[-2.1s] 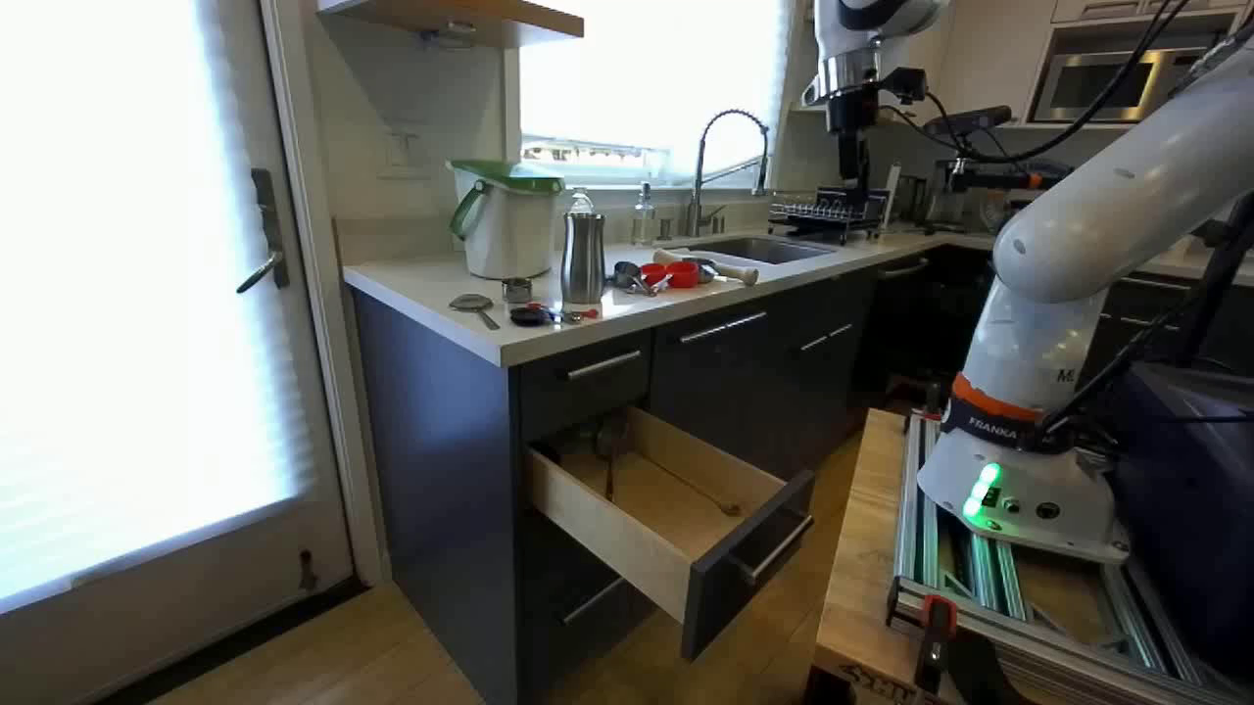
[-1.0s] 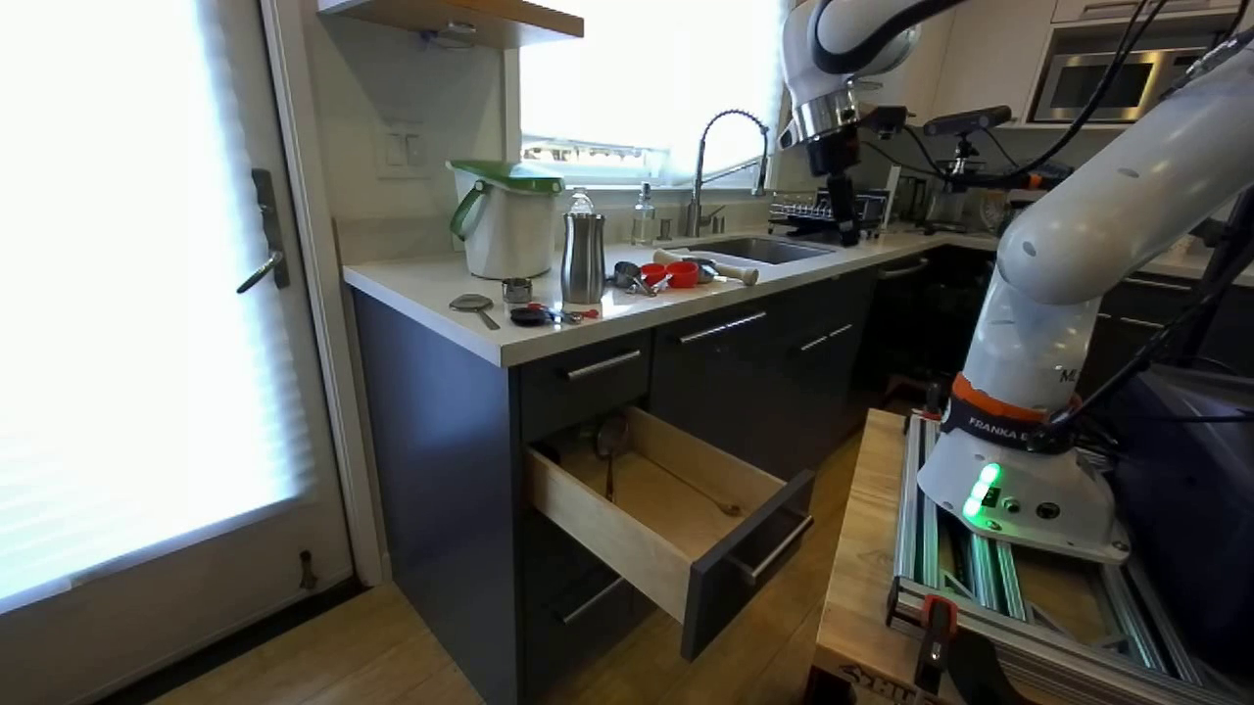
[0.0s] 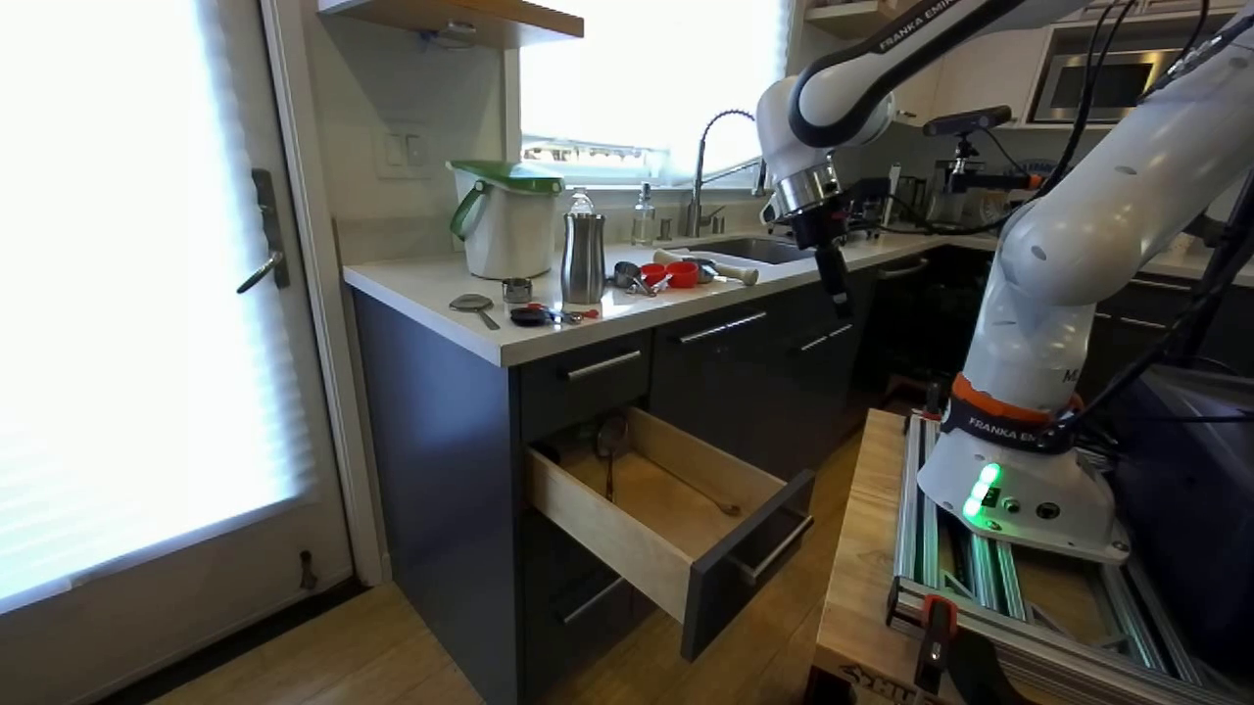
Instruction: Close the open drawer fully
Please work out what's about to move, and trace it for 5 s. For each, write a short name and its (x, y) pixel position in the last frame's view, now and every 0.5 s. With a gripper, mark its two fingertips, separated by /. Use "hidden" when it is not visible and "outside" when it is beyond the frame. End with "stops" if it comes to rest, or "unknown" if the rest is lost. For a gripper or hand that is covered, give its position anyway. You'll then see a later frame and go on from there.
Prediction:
wooden drawer with dark front: (666, 515) (666, 515) (666, 515) (666, 515) (666, 515) (666, 515) (665, 515) (665, 515) (657, 509) (645, 501) (634, 493)
gripper: (848, 311)/(847, 319) (829, 340)/(822, 348) (820, 398)/(803, 409) (838, 441)/(817, 453) (836, 443)/(814, 457) (838, 462)/(820, 475) (832, 481)/(826, 485) (816, 487)/(816, 488) (803, 487)/(803, 487) (773, 483)/(773, 483) (746, 471)/(746, 471)

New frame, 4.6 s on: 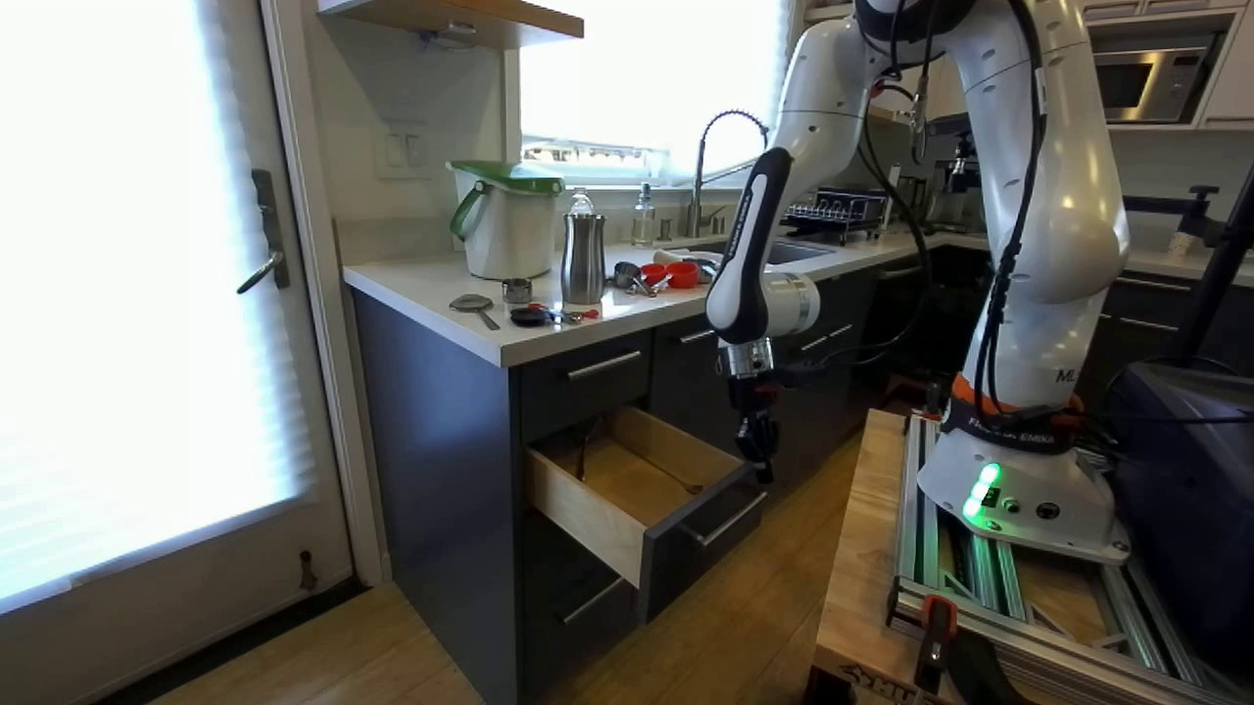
wooden drawer with dark front: (643, 499) (631, 491) (621, 484) (611, 476) (599, 466) (590, 459) (585, 454) stops
gripper: (767, 482)/(767, 482) (743, 468)/(743, 468) (722, 449)/(722, 449) (711, 444)/(711, 444) (681, 430)/(681, 430) (655, 427)/(655, 427) (638, 422)/(638, 422) (637, 419)/(636, 419) (651, 420)/(651, 420) (705, 431)/(704, 431) (727, 410)/(716, 418)

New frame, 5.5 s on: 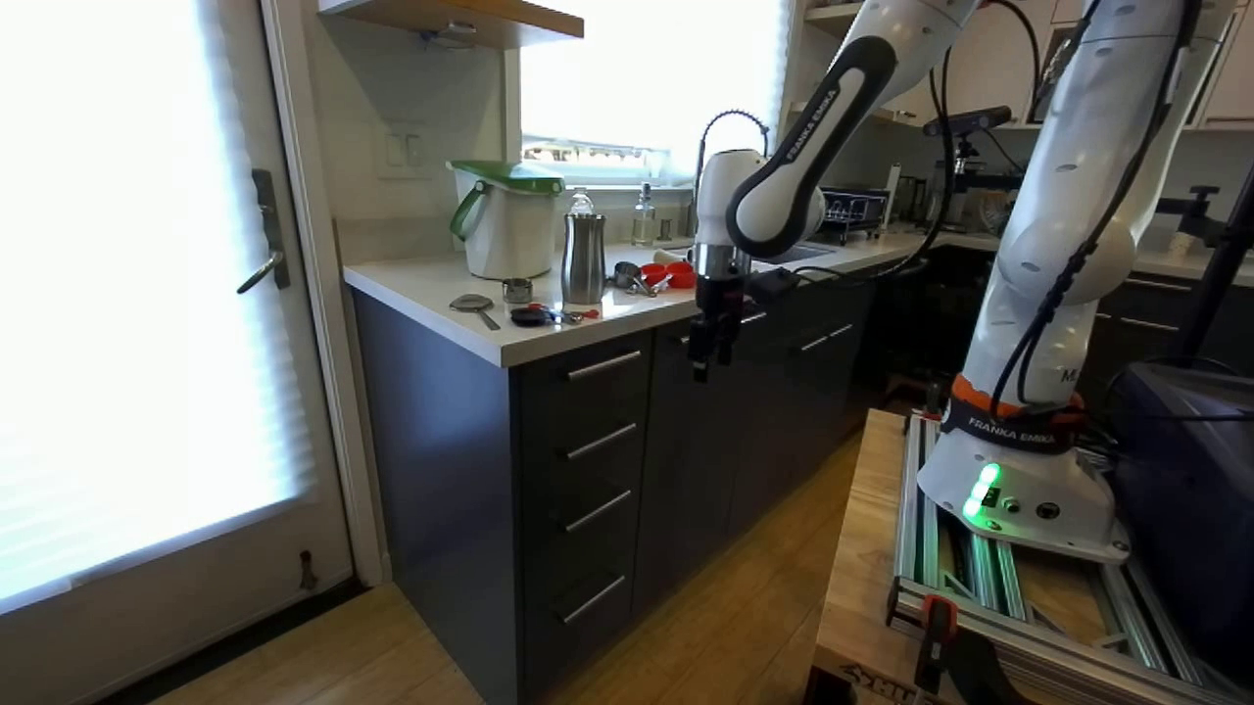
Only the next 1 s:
gripper: (722, 365)/(702, 381) (738, 314)/(715, 328) (753, 236)/(722, 233)

